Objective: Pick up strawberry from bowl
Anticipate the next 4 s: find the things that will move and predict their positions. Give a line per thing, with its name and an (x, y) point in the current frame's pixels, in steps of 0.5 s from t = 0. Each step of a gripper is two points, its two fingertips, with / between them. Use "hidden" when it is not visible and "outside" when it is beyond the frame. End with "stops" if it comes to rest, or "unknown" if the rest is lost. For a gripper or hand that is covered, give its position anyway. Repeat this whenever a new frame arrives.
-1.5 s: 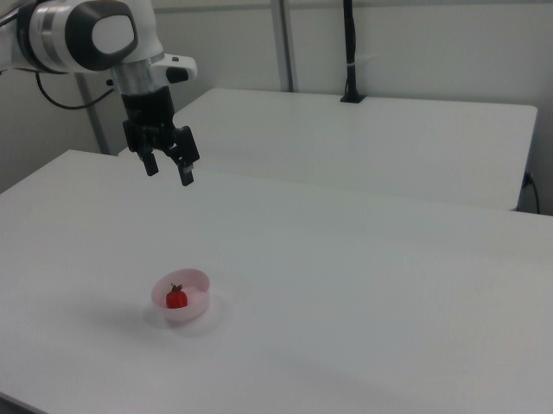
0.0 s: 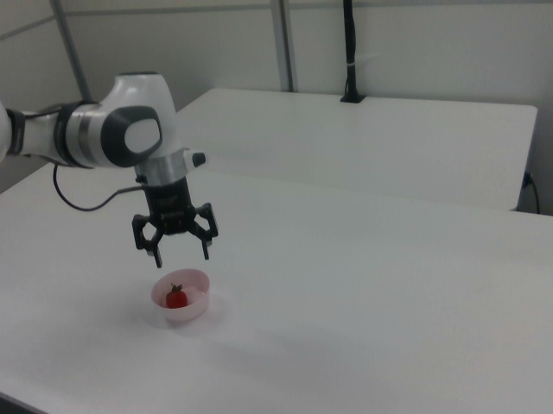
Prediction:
red strawberry: (176, 298) (176, 298) (176, 298) (178, 293) (180, 287) (220, 255) (289, 259) (325, 268) (353, 276)
gripper: (206, 257)/(163, 264) (203, 278)/(166, 287) (198, 289)/(167, 297) (195, 300)/(167, 307) (193, 288)/(172, 293) (228, 252)/(208, 254) (304, 259)/(286, 259) (336, 267)/(317, 268) (326, 245)/(290, 245)

